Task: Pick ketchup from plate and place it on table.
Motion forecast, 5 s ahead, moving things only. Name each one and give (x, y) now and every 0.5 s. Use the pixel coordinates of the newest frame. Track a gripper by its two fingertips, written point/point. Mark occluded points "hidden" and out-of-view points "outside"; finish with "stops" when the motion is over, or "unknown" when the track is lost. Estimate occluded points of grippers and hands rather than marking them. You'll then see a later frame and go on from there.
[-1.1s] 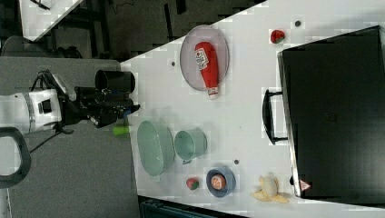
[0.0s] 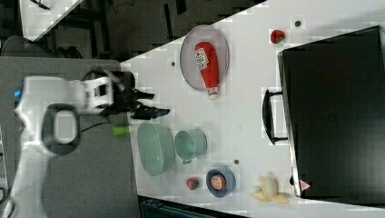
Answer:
red plush ketchup bottle: (208, 67) (208, 67) (208, 67) (208, 67) (207, 68) (203, 69) (185, 71) (155, 76) (184, 98) (214, 119) (223, 123)
robot gripper: (169, 111)/(154, 96) (190, 99)/(175, 91) (208, 84)/(194, 83) (216, 75)/(200, 76) (221, 71)/(203, 72) (216, 71)/(200, 73) (198, 74)/(182, 76) (169, 83)/(151, 84) (197, 106)/(179, 105) (225, 128)/(207, 125) (206, 125)/(188, 117)

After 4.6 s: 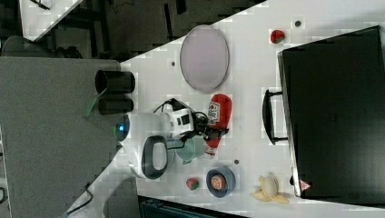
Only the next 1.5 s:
red plush ketchup bottle: (218, 122) (223, 124) (229, 126) (233, 128)
robot gripper: (228, 131)/(211, 128) (203, 124)/(185, 116) (178, 117)/(160, 103) (156, 111)/(138, 93)

